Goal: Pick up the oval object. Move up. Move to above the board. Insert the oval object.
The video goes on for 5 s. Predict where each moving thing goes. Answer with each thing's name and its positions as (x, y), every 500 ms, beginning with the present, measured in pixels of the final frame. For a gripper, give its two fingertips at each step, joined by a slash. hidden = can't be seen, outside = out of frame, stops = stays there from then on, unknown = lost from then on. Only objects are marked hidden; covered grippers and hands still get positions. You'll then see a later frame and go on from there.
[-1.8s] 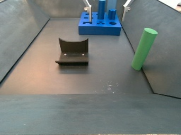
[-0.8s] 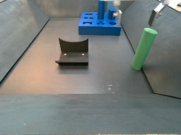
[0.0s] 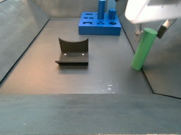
green oval peg: (145, 49) (146, 48) (145, 47) (146, 48) (149, 42) (153, 35) (165, 27) (170, 18) (172, 15) stops
gripper: (138, 41)/(157, 37) (143, 42)/(152, 40) (143, 41)/(151, 40) (143, 43)/(152, 41) (144, 37)/(153, 35) (149, 29)/(159, 28) (163, 18)/(173, 17) outside outside stops

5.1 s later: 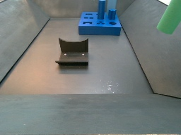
green oval peg: (172, 14) (172, 14) (172, 14) (172, 14) (172, 14) (162, 9) (135, 4) hidden hidden hidden hidden

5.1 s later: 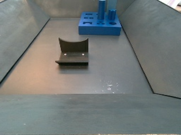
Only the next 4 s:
green oval peg: hidden hidden hidden (100, 3) (100, 5) (101, 5) stops

